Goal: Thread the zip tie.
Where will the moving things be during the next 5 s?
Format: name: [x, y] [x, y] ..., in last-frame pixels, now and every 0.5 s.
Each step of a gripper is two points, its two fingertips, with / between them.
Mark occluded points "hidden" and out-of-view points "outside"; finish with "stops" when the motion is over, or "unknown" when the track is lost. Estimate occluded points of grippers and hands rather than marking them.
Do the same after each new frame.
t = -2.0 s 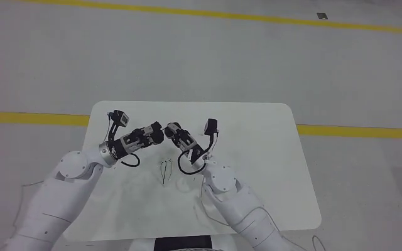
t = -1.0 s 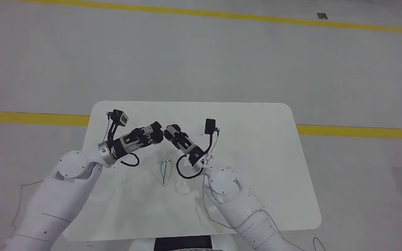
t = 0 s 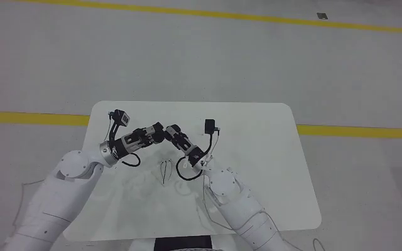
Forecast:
black zip tie: [165, 131] [165, 131] [161, 131] [158, 132] [158, 136] [146, 152] [150, 156] stops
left gripper: [161, 125]/[162, 135] [161, 127]/[162, 135] [160, 130]/[161, 133] [158, 129]/[160, 132] [158, 133]/[159, 136] [147, 149]/[147, 152] [150, 153]/[151, 156] stops
right gripper: [167, 127]/[166, 131] [168, 127]/[167, 130] [168, 125]/[167, 130] [174, 120]/[173, 132] [180, 120]/[175, 136] [178, 130]/[171, 148] [171, 139]/[165, 156] [170, 144]/[165, 158] [164, 150]/[162, 158] [162, 153]/[161, 157] [162, 153]/[163, 156]

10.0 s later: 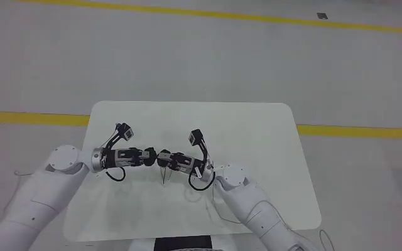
black zip tie: [146, 158] [144, 158] [146, 155] [145, 152] [143, 151] [132, 142] [120, 133] [111, 125] stops
left gripper: [155, 154]/[155, 158] [153, 154]/[154, 158] [155, 152]/[155, 156] [155, 149]/[155, 152] [153, 149]/[153, 152] [140, 139]/[141, 142] [128, 129]/[129, 132] [118, 121]/[119, 124] stops
right gripper: [158, 155]/[158, 158] [170, 144]/[167, 156] [173, 143]/[168, 158] [173, 143]/[168, 158] [173, 143]/[168, 158] [168, 145]/[168, 159] [162, 147]/[167, 160] [157, 149]/[166, 161] [150, 156]/[163, 164] [144, 163]/[160, 168] [138, 169]/[158, 170]

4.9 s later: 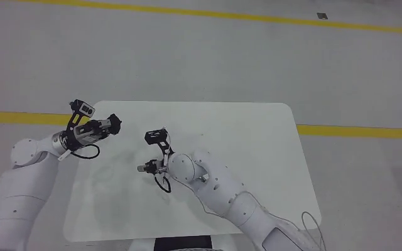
right gripper: [138, 169]/[157, 170] [140, 172]/[160, 172] [141, 175]/[162, 173] [149, 173]/[167, 172] [151, 176]/[168, 173] [148, 179]/[167, 174] [148, 179]/[167, 174] [146, 180]/[166, 174] [148, 179]/[165, 174] [154, 176]/[163, 174] [158, 174]/[161, 173]

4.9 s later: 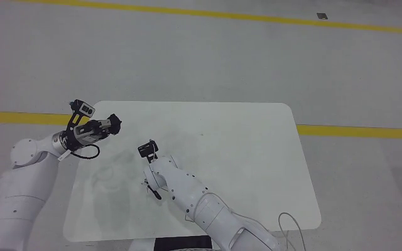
black zip tie: [111, 125] [111, 125] [111, 125] [111, 125] [119, 134] [133, 147] [140, 151] [142, 147] [145, 147] stops
black zip tie: hidden hidden hidden [156, 157] [160, 150] [165, 137] [169, 131] [170, 130] [168, 131] [166, 132] [164, 134]
left gripper: [118, 121]/[119, 124] [118, 121]/[119, 124] [118, 121]/[119, 124] [118, 121]/[119, 124] [127, 129]/[128, 133] [141, 143]/[142, 146] [148, 147]/[149, 150] [150, 144]/[151, 147] [154, 143]/[154, 146] stops
right gripper: [158, 174]/[161, 174] [158, 172]/[160, 171] [157, 166]/[160, 165] [157, 158]/[159, 157] [160, 149]/[162, 147] [165, 137]/[168, 136] [170, 132]/[172, 130] [170, 131]/[172, 129] [168, 131]/[170, 130] [166, 133]/[169, 131] [165, 134]/[167, 132]

